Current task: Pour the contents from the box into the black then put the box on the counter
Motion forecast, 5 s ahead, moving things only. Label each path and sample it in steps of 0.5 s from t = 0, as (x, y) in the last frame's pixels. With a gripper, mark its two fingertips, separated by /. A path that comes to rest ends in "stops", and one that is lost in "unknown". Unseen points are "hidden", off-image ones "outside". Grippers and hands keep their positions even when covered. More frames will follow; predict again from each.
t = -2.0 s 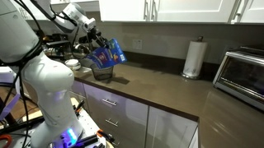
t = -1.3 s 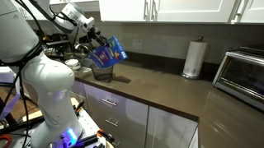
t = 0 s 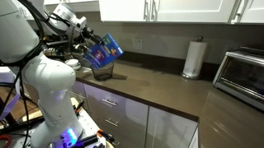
gripper: (106, 45)/(107, 44) (104, 44)/(105, 44) (101, 44)/(102, 43) (102, 43)/(103, 42) (104, 43)/(105, 42) (105, 43)/(106, 43) stops

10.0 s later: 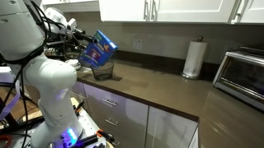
blue snack box: (98, 49) (96, 50) (97, 47) (97, 45) (100, 42) (106, 42) (111, 45) (112, 48) (112, 48) (112, 48) (115, 51)
shiny blue snack packets: hidden (85, 68) (94, 72) (98, 74) stops
gripper: (100, 43)/(101, 42) (96, 40)/(98, 40) (97, 39)/(98, 39) (98, 38)/(99, 38) (100, 35)/(101, 35) (106, 36)/(107, 34) (114, 42)/(114, 39) (116, 47)/(117, 43) (116, 46)/(117, 43) (118, 48)/(119, 44) (121, 51)/(123, 47)

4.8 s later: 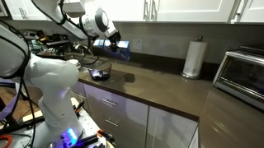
blue snack box: (113, 50) (118, 52) (122, 51) (125, 55) (129, 59) (132, 63) (132, 64) (135, 64) (138, 64) (140, 65) (142, 66)
gripper: (120, 50)/(121, 46) (124, 54)/(125, 51) (127, 54)/(129, 51) (130, 57)/(131, 55) (132, 64)/(134, 61) (133, 70)/(139, 64) (136, 72)/(142, 66) (139, 72)/(142, 68) (140, 72)/(143, 70) (140, 74)/(147, 69) (141, 74)/(147, 69)

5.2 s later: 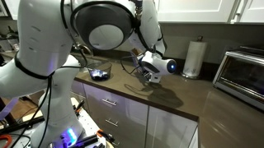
blue snack box: (142, 66) (141, 66) (141, 65) (141, 63) (141, 63) (142, 62) stops
gripper: (141, 73)/(147, 69) (141, 72)/(149, 66) (141, 69)/(148, 64) (142, 67)/(150, 61) (142, 65)/(149, 59) (142, 65)/(149, 58) (142, 64)/(148, 56) (142, 64)/(148, 56) (143, 63)/(149, 55) (144, 61)/(149, 53) (144, 60)/(149, 51)

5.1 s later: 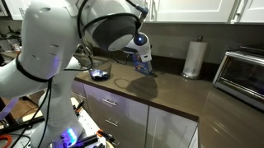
gripper: (144, 60)/(149, 51) (143, 59)/(148, 50) (146, 58)/(151, 49) (148, 57)/(154, 48) (149, 56)/(154, 46) (149, 56)/(154, 46) (146, 58)/(151, 48) (142, 60)/(146, 50) (144, 56)/(148, 45) (139, 57)/(142, 46) (133, 64)/(136, 54)

